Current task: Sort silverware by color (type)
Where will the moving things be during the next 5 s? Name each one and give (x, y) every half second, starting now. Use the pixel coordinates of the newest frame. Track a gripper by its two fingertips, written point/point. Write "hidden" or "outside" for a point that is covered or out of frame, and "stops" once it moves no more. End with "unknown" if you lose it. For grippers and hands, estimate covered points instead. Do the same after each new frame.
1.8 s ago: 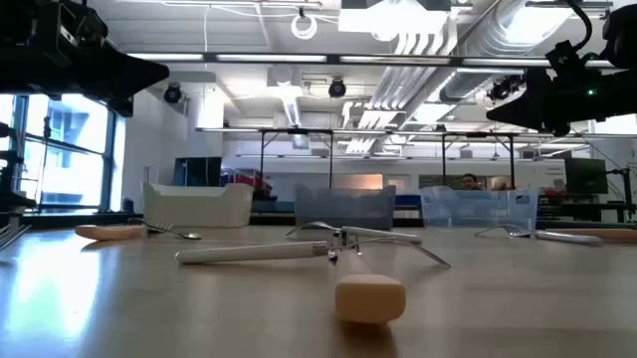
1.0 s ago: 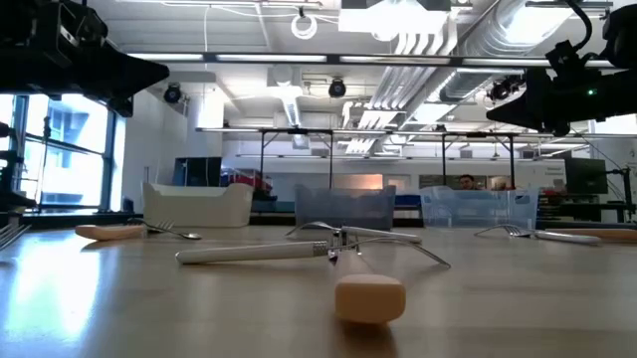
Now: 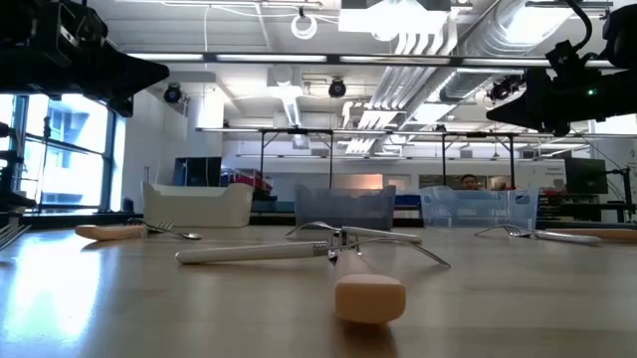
robot's right gripper: (488, 117)/(488, 117) (488, 117)/(488, 117) (488, 113)/(488, 113) (486, 72)/(486, 72) (470, 55)/(470, 55) (424, 79)/(424, 82) (403, 65)/(403, 76) (379, 98)/(382, 110) (366, 173)/(370, 180) (366, 227)/(373, 225) (362, 236)/(368, 234)

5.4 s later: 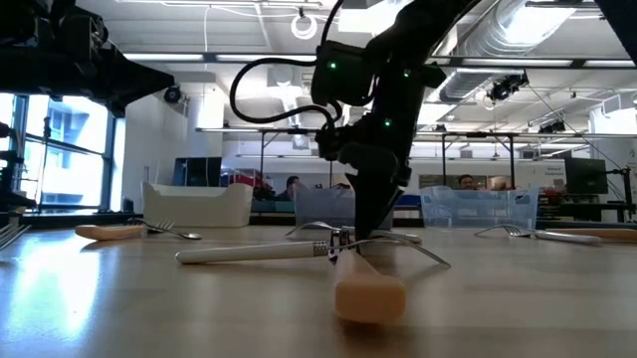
white-handled fork: (354, 233) (359, 225) (386, 176) (420, 141) (446, 145) (472, 148) (480, 172) (482, 203) (484, 218) stops
robot's right gripper: (364, 245)/(369, 243) (370, 241)/(371, 240) (364, 187)/(365, 187) (472, 132)/(473, 131) (487, 180)/(488, 180) (470, 153)/(471, 154) (478, 181)/(478, 181) (484, 209)/(484, 208) (484, 222)/(485, 220) (477, 187)/(479, 184) (444, 145)/(444, 145)

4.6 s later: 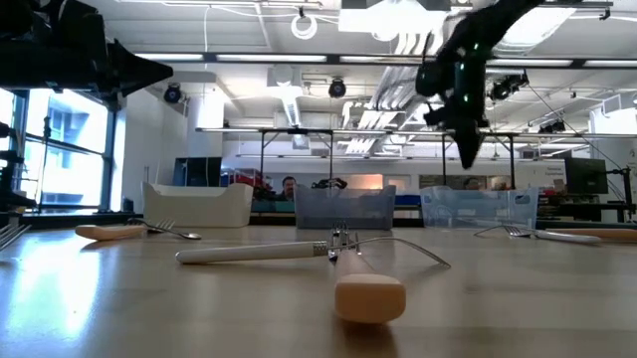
all-metal fork: (165, 230) (165, 230) (165, 230) (165, 230) (165, 230) (165, 230) (166, 228) (185, 190) (203, 159) (203, 174) (202, 195)
robot's left gripper: (173, 72)/(173, 71) (173, 66)/(173, 66) (188, 100)/(188, 100) (188, 146)/(188, 146) (191, 187)/(180, 187) (172, 231)/(154, 234) (160, 233)/(159, 233) (191, 181)/(191, 181) (208, 159)/(208, 159) (207, 175)/(207, 175) (204, 194)/(204, 195)
robot's right gripper: (464, 167)/(465, 167) (436, 137)/(436, 137) (407, 109)/(407, 109) (404, 109)/(404, 109) (405, 111)/(405, 111) (407, 116)/(407, 116) stops

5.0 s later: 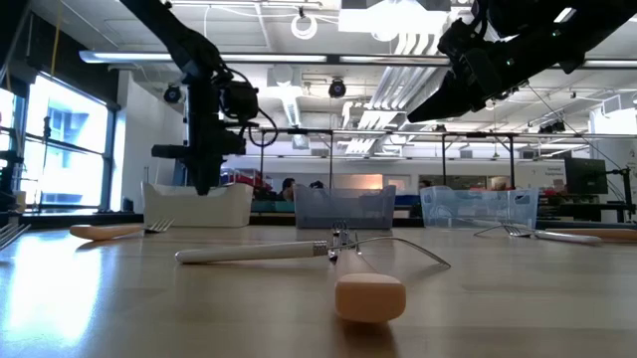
all-metal fork: (202, 195) hidden hidden hidden hidden hidden hidden (179, 180) (168, 184) hidden hidden
white plastic bin: (197, 206) (196, 206) (182, 205) (168, 204) (162, 200) (162, 199) (162, 202) stops
robot's left gripper: (204, 194)/(204, 195) (202, 197)/(202, 197) (196, 193)/(196, 194) (183, 192)/(182, 192) (173, 186)/(173, 186) (175, 180)/(175, 180) (178, 175)/(178, 175) (172, 181)/(172, 181) (167, 180)/(166, 181) (172, 178)/(167, 179) (205, 190)/(205, 190)

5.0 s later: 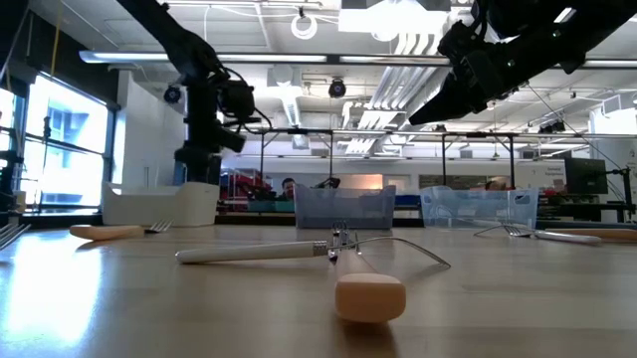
white plastic bin: (160, 205) (175, 205) (189, 205) stops
robot's left gripper: (205, 190)/(205, 190) (227, 195)/(227, 195) (241, 194)/(241, 194) (244, 167)/(244, 167) (242, 118)/(242, 118) (239, 94)/(239, 94) (240, 90)/(240, 90) stops
robot's right gripper: (410, 121)/(410, 121) (410, 121)/(410, 121) (410, 121)/(410, 121) (423, 120)/(423, 120) (493, 168)/(494, 169) (511, 217)/(515, 216) (515, 231)/(518, 228) (514, 230)/(515, 228) (509, 229)/(509, 227) (509, 229)/(509, 227) (493, 204)/(493, 204)

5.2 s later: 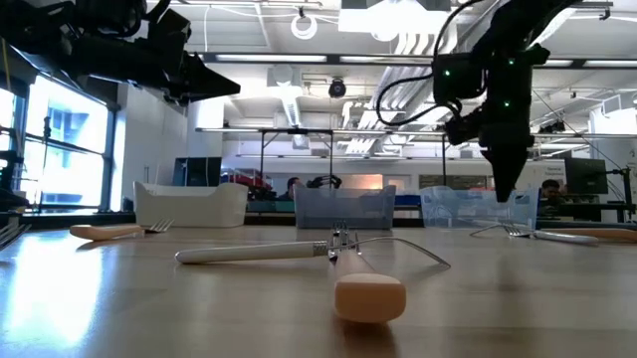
orange-handled fork: (557, 232) (557, 232) (557, 232) (506, 207) (422, 166) (358, 161) (352, 178) (348, 184) (342, 187) (343, 205) (343, 220)
robot's right gripper: (503, 203)/(504, 203) (510, 228)/(510, 225) (509, 241)/(508, 238) (496, 217)/(495, 216) (401, 149)/(402, 149) (326, 154)/(328, 153) (329, 188)/(331, 188) (319, 180)/(322, 180) (318, 183)/(322, 184) (319, 205)/(324, 205) (318, 197)/(328, 195)

